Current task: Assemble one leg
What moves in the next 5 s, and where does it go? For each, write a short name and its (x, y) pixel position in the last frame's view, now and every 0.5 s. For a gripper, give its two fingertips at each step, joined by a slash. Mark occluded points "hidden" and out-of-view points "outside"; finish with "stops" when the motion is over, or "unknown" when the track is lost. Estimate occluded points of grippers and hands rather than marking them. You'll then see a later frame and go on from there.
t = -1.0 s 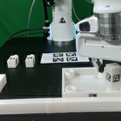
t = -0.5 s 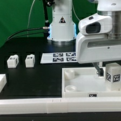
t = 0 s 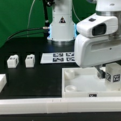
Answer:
gripper: (104, 77)/outside (110, 76)/(119, 73) (109, 75)/(120, 74) (108, 74)/(119, 76) (110, 74)/(118, 77) (107, 73)/outside (103, 75)/outside (104, 78)/outside (104, 79)/outside (110, 77)/(119, 74) (108, 77)/(119, 75)

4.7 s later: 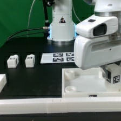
white table leg with markers: (113, 78) (113, 78) (113, 78) (113, 79) (114, 79) (114, 79) (114, 79) (114, 79) (115, 79) (115, 79) (108, 80)
white square tabletop: (92, 83) (92, 83) (92, 84) (92, 85) (92, 85) (92, 85) (92, 85) (92, 85) (92, 85) (92, 85) (87, 83)
gripper: (109, 77)/(119, 74) (108, 76)/(119, 76) (108, 75)/(118, 77) (111, 75)/(117, 79) (109, 74)/(120, 81) (106, 74)/outside (106, 77)/outside (105, 79)/outside (110, 78)/outside (109, 78)/outside (102, 77)/(114, 79)

